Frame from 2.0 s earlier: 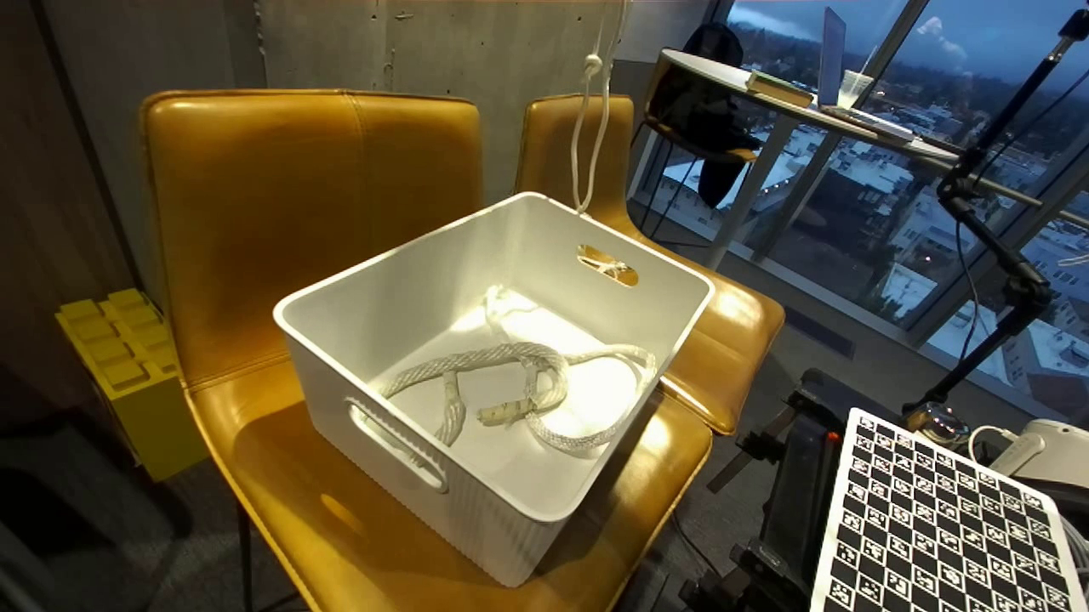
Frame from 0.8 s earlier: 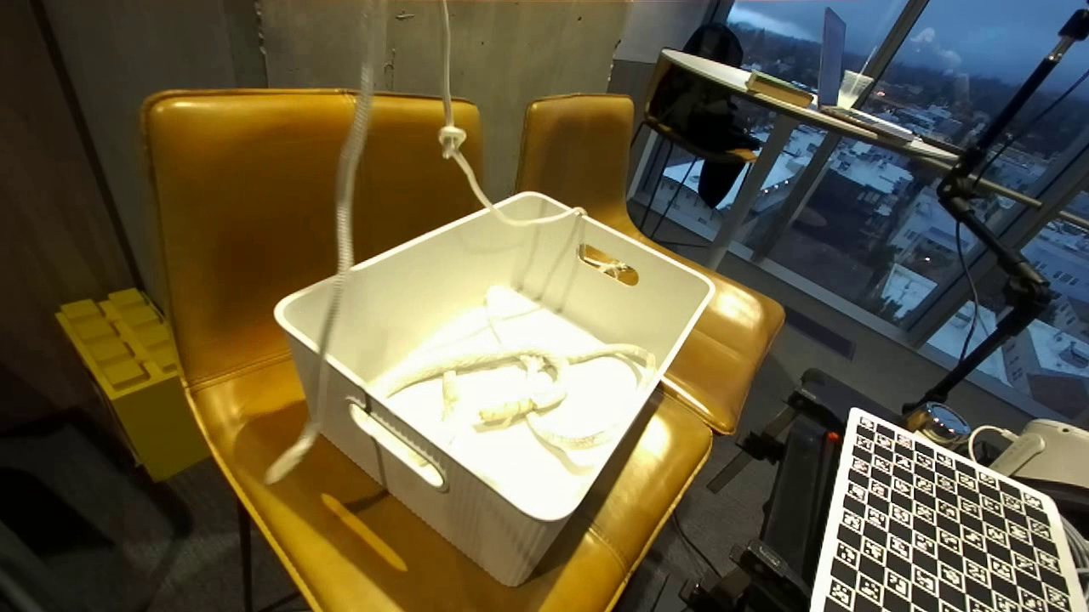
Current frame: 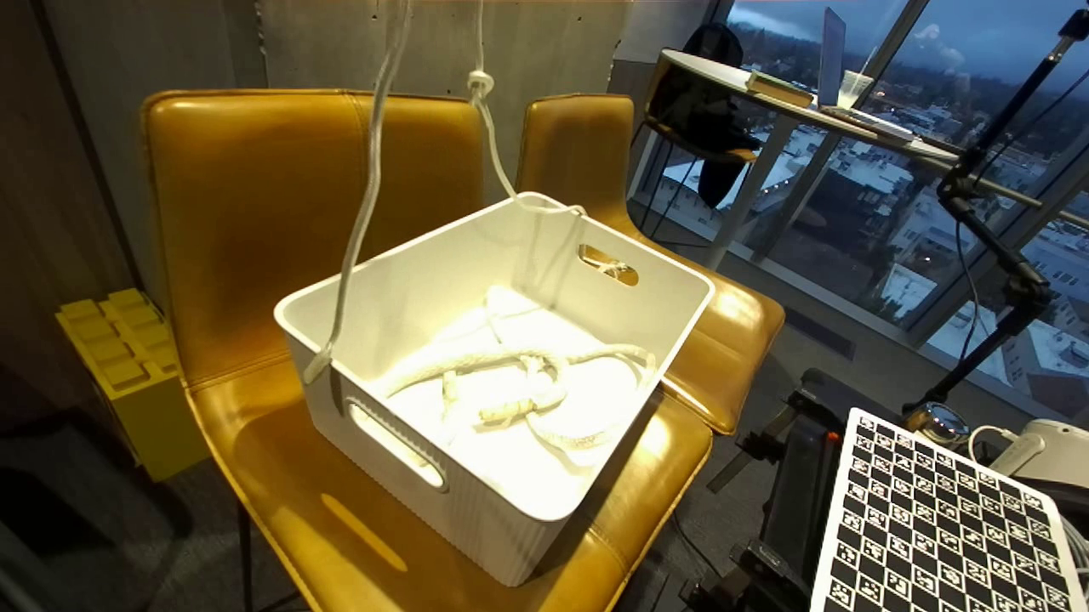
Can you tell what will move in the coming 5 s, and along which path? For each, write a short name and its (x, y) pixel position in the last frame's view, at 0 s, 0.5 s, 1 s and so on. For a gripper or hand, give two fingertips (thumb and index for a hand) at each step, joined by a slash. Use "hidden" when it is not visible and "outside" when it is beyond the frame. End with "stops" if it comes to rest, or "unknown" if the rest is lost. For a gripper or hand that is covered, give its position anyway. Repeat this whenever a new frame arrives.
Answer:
long knotted white rope: (432, 156) (517, 120) (507, 160) (483, 233) (491, 311) (493, 334) stops
human hand: outside outside outside outside outside outside (1084, 292)/(1067, 323) (1073, 298)/(1052, 326) (1058, 306)/(1032, 329) (1063, 305)/(1043, 317) (1058, 306)/(1033, 326)
gripper: outside outside outside outside outside (684, 62)/(615, 65) (691, 152)/(632, 152) (669, 192)/(611, 181) (628, 219)/(574, 204) (595, 228)/(540, 212) (573, 229)/(550, 222)

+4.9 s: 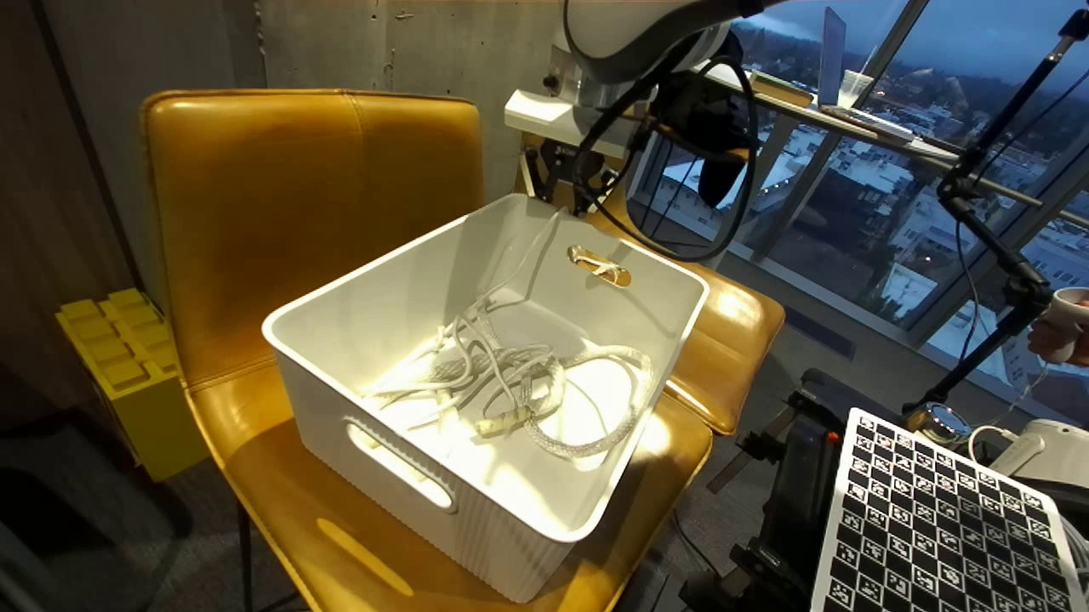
long knotted white rope: (487, 342) (494, 323) (499, 287) (528, 286) (514, 386) (507, 418) stops
white VR controller: (1070, 318) hidden hidden hidden hidden hidden (1081, 320) (1076, 334) (1078, 341) (1067, 349) (1045, 352)
human hand: (1058, 306)/(1033, 326) outside outside outside outside (1083, 305)/(1065, 320) (1064, 313)/(1040, 331) (1059, 323)/(1032, 340) (1062, 330)/(1039, 341) (1054, 336)/(1029, 344) (1034, 341)/(1004, 357)
gripper: (574, 229)/(548, 222) (569, 209)/(566, 208) (569, 128)/(566, 127) (614, 85)/(610, 84) (661, 174)/(620, 171) (699, 158)/(639, 154) (687, 217)/(635, 217) (647, 247)/(598, 246) (634, 269)/(585, 267) (641, 283)/(593, 280) (634, 293)/(586, 290)

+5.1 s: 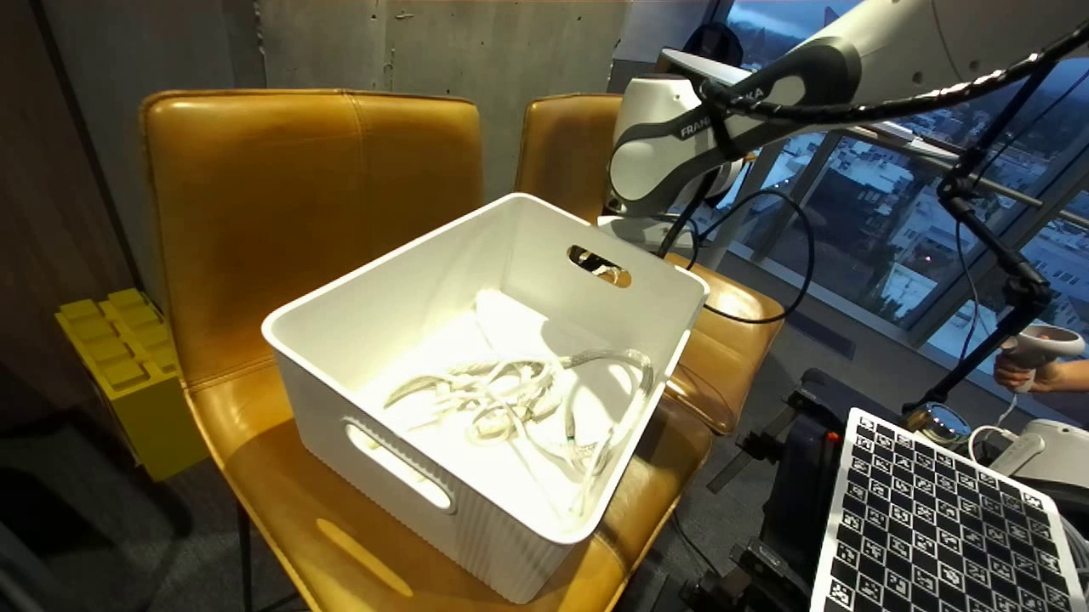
white rope with frayed end: (602, 272) (602, 272) (602, 272) (602, 272) (617, 266) (637, 202) (622, 139) (561, 126) (558, 207) (552, 351) (541, 405)
white VR controller: (1041, 352) (1046, 358) (1066, 359) (1084, 329) hidden hidden hidden hidden hidden hidden hidden
human hand: (1031, 342)/(1000, 359) (1036, 348)/(1005, 356) (1059, 350)/(1032, 358) (1081, 333)/(1065, 340) (1085, 279)/(1073, 300) outside outside outside outside outside (1075, 306)/(1053, 326)
gripper: (632, 294)/(584, 291) (623, 305)/(585, 303) (630, 315)/(618, 315) (638, 316)/(638, 316) (656, 267)/(656, 267) (673, 140)/(673, 140) (649, 7)/(649, 7) outside (595, 83)/(595, 83) (656, 179)/(632, 191) (702, 175)/(654, 194)

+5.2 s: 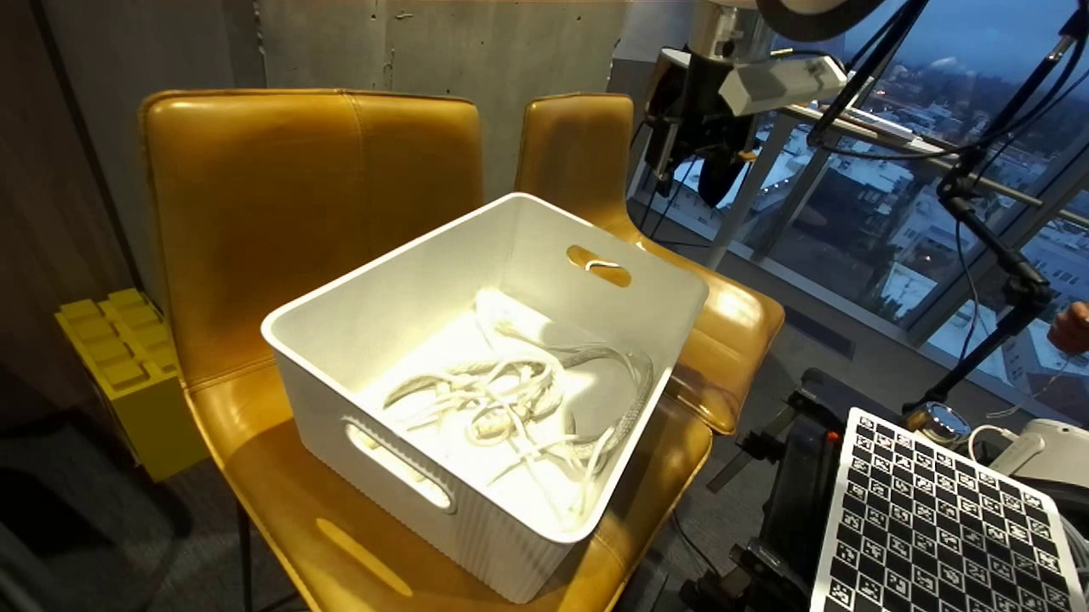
short frayed white rope: (609, 272) (609, 272) (609, 272) (609, 272) (609, 272) (609, 272) (609, 272) (598, 252) (583, 225) (578, 194) (591, 162)
white VR controller: hidden hidden (1052, 326) (1040, 328) (1023, 324) (1025, 331) (1043, 334) hidden hidden hidden hidden
human hand: (1075, 306)/(1053, 326) (1057, 311)/(1030, 326) (1038, 316)/(1007, 326) (1026, 317)/(994, 319) (1007, 312)/(978, 317) (1013, 319)/(984, 326) (1032, 325)/(1002, 334) outside outside outside outside
gripper: (715, 179)/(665, 193) (709, 231)/(664, 236) (681, 247)/(638, 248) (679, 244)/(636, 244) (683, 250)/(642, 250) (677, 257)/(643, 257) (661, 268)/(651, 268) (644, 262)/(641, 262) (598, 209)/(595, 209) (592, 165)/(589, 166) (612, 107)/(609, 107)

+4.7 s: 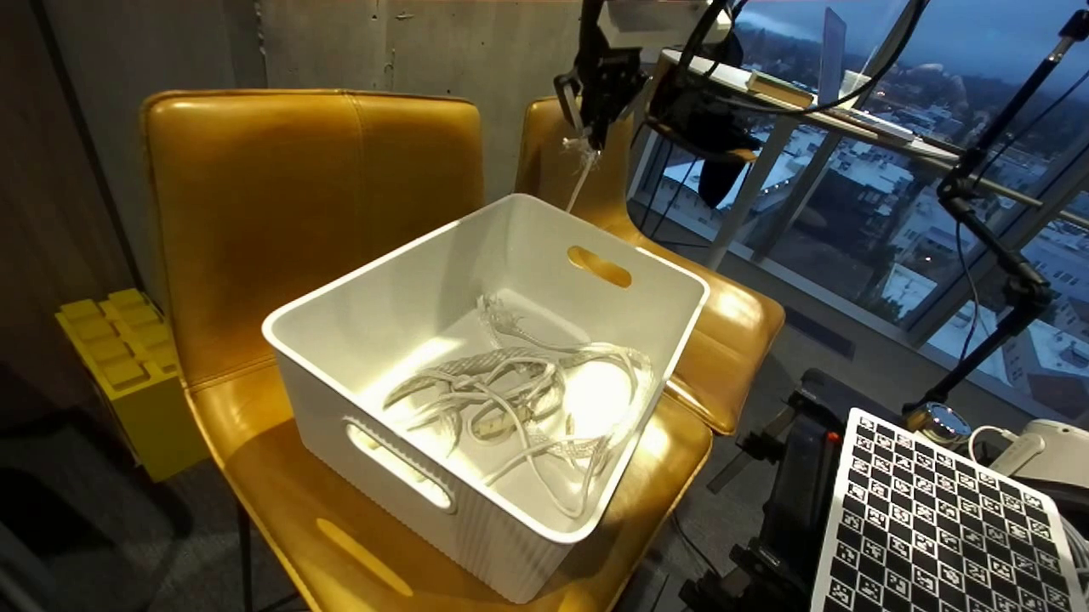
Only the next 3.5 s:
short frayed white rope: (578, 187) (598, 149) (629, 161) (662, 177) (619, 253) (562, 362) (538, 418) (538, 418)
gripper: (597, 147)/(594, 148) (622, 89)/(618, 90) (696, 32)/(693, 32) (738, 62)/(735, 63) (668, 123)/(665, 124) (681, 176)/(657, 186) (820, 195)/(770, 228) (903, 137)/(852, 163)

